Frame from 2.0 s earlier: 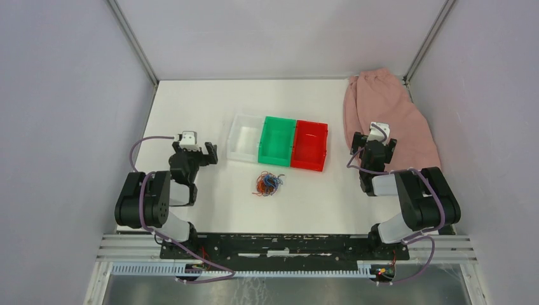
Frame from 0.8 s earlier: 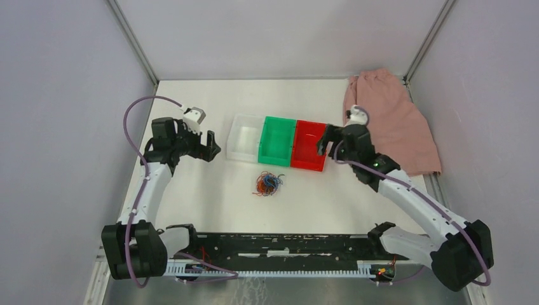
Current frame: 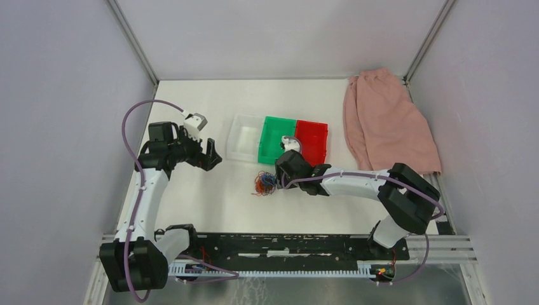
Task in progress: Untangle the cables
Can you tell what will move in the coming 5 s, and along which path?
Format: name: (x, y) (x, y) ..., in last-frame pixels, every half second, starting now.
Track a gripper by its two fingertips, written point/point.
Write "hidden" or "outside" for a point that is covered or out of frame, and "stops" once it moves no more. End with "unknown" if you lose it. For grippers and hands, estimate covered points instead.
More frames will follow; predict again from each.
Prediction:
tangled cable bundle: (265, 184) (264, 183) (253, 187) (245, 179) (237, 195) (238, 199) (242, 204) (234, 208) (238, 195) (235, 193) (230, 190)
blue cable: (269, 180) (267, 180) (254, 188) (244, 182) (233, 196) (236, 202) (241, 208) (229, 211) (232, 193) (229, 189) (226, 185)
blue cable: (268, 181) (266, 181) (254, 188) (244, 182) (233, 197) (236, 202) (241, 207) (230, 210) (234, 195) (230, 193) (226, 190)
blue cable: (268, 182) (266, 182) (254, 189) (244, 183) (234, 197) (237, 203) (241, 208) (230, 211) (234, 195) (231, 194) (227, 191)
robot's left gripper: (203, 149)/(221, 159) (206, 151)/(222, 161) (212, 156)/(227, 167) (221, 162)/(230, 175) (228, 168)/(232, 180) (232, 180)/(232, 180) (231, 177)/(233, 190) (232, 177)/(235, 193) (235, 186)/(235, 186) (234, 181)/(234, 181) (232, 175)/(232, 175)
robot's right gripper: (277, 180)/(287, 178) (275, 178)/(276, 178) (260, 178)/(260, 178) (247, 174)/(247, 174) (232, 182)/(232, 182) (232, 193)/(232, 193) (235, 192)/(235, 192) (231, 194)/(231, 194) (226, 189)/(226, 189) (251, 179)/(258, 164) (231, 176)/(236, 161)

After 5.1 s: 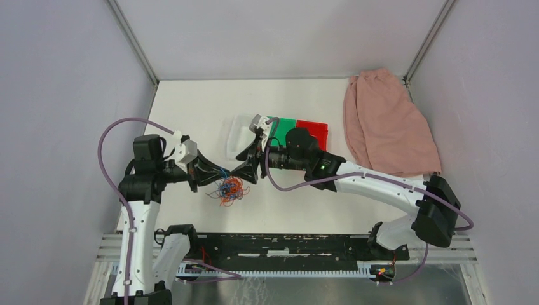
tangled cable bundle: (229, 190) (227, 188) (230, 190) (237, 189) (249, 189) (256, 188) (245, 179) (226, 173) stops
blue cable: (225, 185) (224, 181) (225, 181) (227, 178) (231, 166) (228, 148) (200, 121) (166, 115) (197, 115) (228, 114) (240, 116)
blue cable: (226, 190) (224, 186) (228, 189) (234, 189) (248, 190) (255, 190) (242, 184) (225, 179) stops
blue cable: (226, 190) (224, 187) (228, 190) (234, 190) (248, 191) (255, 191) (243, 184) (225, 179) stops
robot's left gripper: (231, 173)/(231, 173) (230, 169)/(230, 169) (231, 171)/(231, 171) (230, 168)/(230, 168) (227, 165)/(227, 165) (214, 120)/(214, 120) (168, 51)/(168, 51) (150, 34)/(150, 34) (200, 79)/(200, 79) (230, 80)/(230, 80) (243, 81)/(243, 81)
robot's right gripper: (229, 174)/(234, 160) (231, 171)/(238, 157) (237, 180)/(243, 164) (222, 183)/(227, 173) (238, 178)/(244, 170) (249, 184)/(257, 178) (259, 187)/(270, 182) (258, 177)/(271, 171) (252, 156)/(267, 147) (276, 147)/(293, 143) (294, 147)/(312, 144)

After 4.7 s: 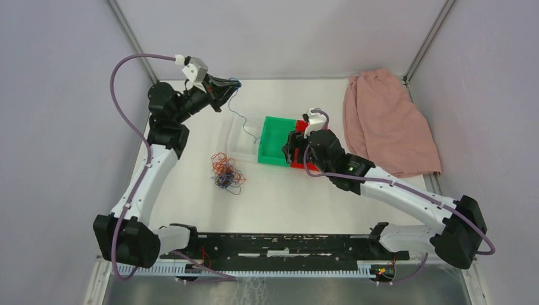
blue cable: (240, 114) (239, 118) (239, 122) (240, 126) (249, 135) (248, 138) (248, 140) (248, 140) (248, 139) stops
robot's left gripper: (239, 82)/(239, 82) (241, 62)/(241, 62) (245, 75)/(245, 75) (255, 91)/(255, 91) (253, 114)/(254, 115) (243, 123)/(253, 133) (268, 124)/(278, 136) (262, 124)/(266, 128) (250, 129)/(250, 129) (238, 133)/(249, 140) (214, 119)/(230, 130)
robot's right gripper: (283, 147)/(301, 143) (297, 150)/(315, 147) (299, 150)/(317, 147) (303, 150)/(321, 147) (305, 151)/(324, 149) (306, 151)/(325, 148) (309, 153)/(328, 151) (310, 153)/(328, 151) (312, 152)/(328, 150) (308, 152)/(324, 150) (284, 157)/(300, 153)

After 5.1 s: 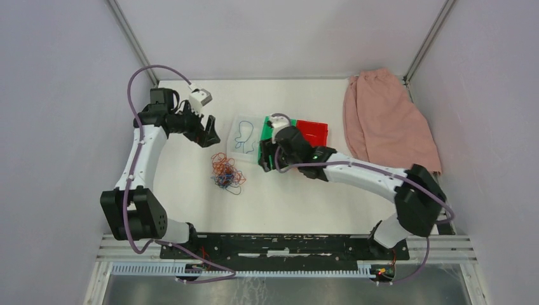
tangled cable bundle: (226, 173) (226, 173) (226, 173) (226, 173) (226, 173) (227, 173) (230, 176) (234, 187) (233, 188) (232, 190) (234, 192)
blue cable: (225, 179) (225, 179) (225, 179) (225, 179) (225, 179) (227, 178) (231, 178) (231, 182) (230, 181) (228, 172) (226, 162)
blue cable: (225, 179) (225, 179) (225, 179) (225, 179) (225, 179) (227, 179) (231, 182) (236, 192) (235, 193) (235, 196) (236, 198)
robot's left gripper: (206, 129)/(220, 140) (209, 153)/(217, 164) (211, 156)/(216, 165) (211, 157)/(215, 165) (211, 158)/(215, 167) (211, 158)/(215, 167) (216, 163)/(218, 175) (222, 162)/(224, 174) (226, 167)/(226, 167) (224, 156)/(224, 156) (222, 143)/(222, 143)
robot's right gripper: (259, 162)/(273, 157) (232, 170)/(241, 162) (235, 176)/(240, 171) (238, 177)/(246, 168) (237, 180)/(243, 170) (237, 179)/(238, 176) (231, 166)/(231, 166) (226, 170)/(226, 170) (223, 169)/(223, 168) (240, 159)/(248, 149) (223, 175)/(231, 163)

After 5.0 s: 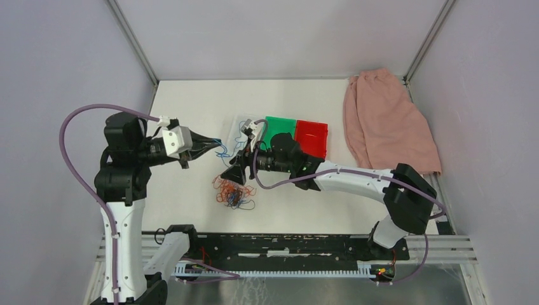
blue cable: (226, 162) (221, 147) (216, 127) (214, 91) (222, 107) (237, 115) (243, 125) (245, 138) stops
robot's left gripper: (222, 142)/(222, 142) (217, 124)/(217, 124) (210, 99)/(210, 99) (198, 70)/(198, 70) (216, 88)/(216, 88) (237, 94)/(237, 94) (243, 105)/(243, 105) (241, 106)/(244, 109) (226, 112)/(237, 124) (211, 148)/(219, 162) (209, 155)/(217, 171)
robot's right gripper: (222, 175)/(230, 162) (218, 173)/(226, 164) (221, 178)/(229, 171) (229, 189)/(238, 182) (238, 176)/(253, 167) (267, 163)/(287, 157) (280, 158)/(300, 154) (282, 157)/(302, 153) (280, 160)/(300, 155) (244, 191)/(256, 183) (240, 201)/(245, 199)

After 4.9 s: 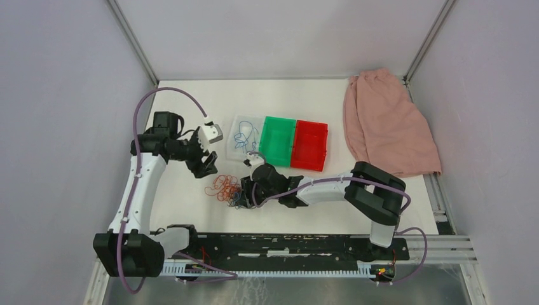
tangled cable bundle: (229, 191) (227, 190) (232, 193) (233, 195) (232, 194) (235, 185) (246, 196) (248, 200) stops
blue cable: (237, 199) (234, 196) (235, 196) (234, 194) (229, 182) (227, 165) (225, 152) (220, 134) (197, 109) (220, 119) (237, 127)
robot's left gripper: (210, 155)/(217, 171) (211, 161)/(218, 177) (220, 165)/(223, 184) (226, 172)/(226, 180) (226, 165)/(226, 165) (224, 145)/(224, 145) (222, 134)/(222, 134) (210, 103)/(210, 103) (192, 66)/(192, 66) (212, 83)/(212, 83) (232, 88)/(232, 88)
robot's right gripper: (239, 202)/(247, 198) (241, 193)/(241, 193) (236, 190)/(236, 190) (225, 185)/(225, 185) (230, 184)/(238, 173) (225, 181)/(235, 166) (223, 177)/(230, 169) (237, 190)/(246, 182) (241, 192)/(251, 185) (244, 182)/(259, 172) (264, 170)/(282, 163)

